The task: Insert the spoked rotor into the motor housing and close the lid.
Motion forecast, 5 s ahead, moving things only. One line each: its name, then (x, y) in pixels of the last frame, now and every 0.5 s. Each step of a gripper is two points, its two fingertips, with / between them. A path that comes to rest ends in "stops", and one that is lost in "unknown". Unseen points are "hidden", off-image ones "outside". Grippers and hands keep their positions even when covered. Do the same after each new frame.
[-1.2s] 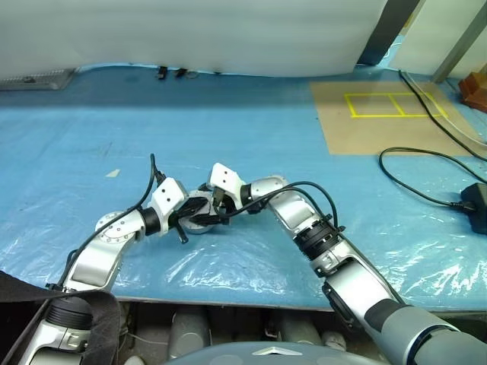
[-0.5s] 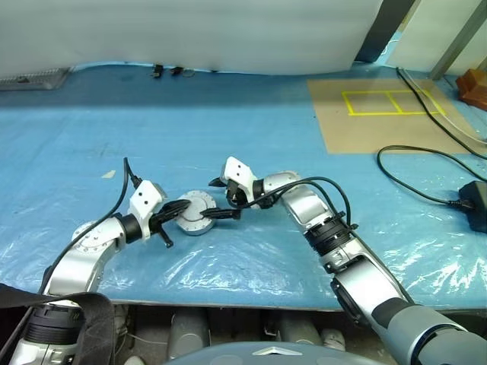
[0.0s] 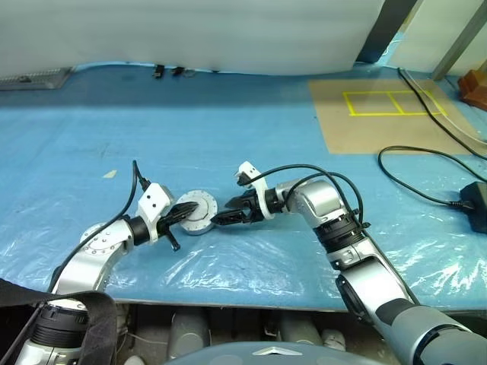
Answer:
round grey motor housing with lid: (196, 212) (194, 213) (192, 202) (190, 183) (190, 157) (186, 146) stops
left gripper: (198, 204)/(192, 211) (194, 204)/(188, 211) (183, 198)/(179, 206) (167, 189)/(164, 198) (167, 173)/(165, 185) (171, 158)/(170, 171) (172, 151)/(172, 165) (176, 146)/(175, 160) (178, 144)/(177, 159) (180, 143)/(180, 157) (180, 141)/(180, 154)
right gripper: (211, 220)/(224, 205) (204, 212)/(211, 212) (202, 197)/(207, 204) (204, 178)/(208, 186) (205, 154)/(208, 164) (202, 144)/(206, 154) stops

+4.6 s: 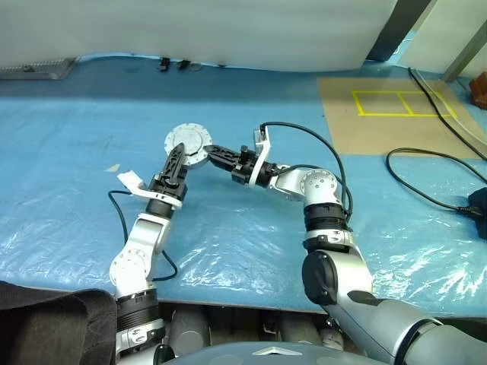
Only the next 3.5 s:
round grey motor housing with lid: (188, 146) (186, 144) (126, 168) (110, 167) (104, 170) stops
left gripper: (183, 143)/(182, 157) (180, 141)/(180, 153) (120, 164)/(123, 176) (106, 161)/(110, 174) (81, 161)/(93, 181) (84, 147)/(66, 170) (145, 171)/(125, 173) (206, 196)/(183, 176)
right gripper: (203, 147)/(207, 157) (199, 144)/(205, 156) (197, 135)/(204, 150) (189, 135)/(196, 149) (191, 134)/(199, 148) (196, 149)/(200, 155) (215, 169)/(226, 161) (234, 189)/(252, 167)

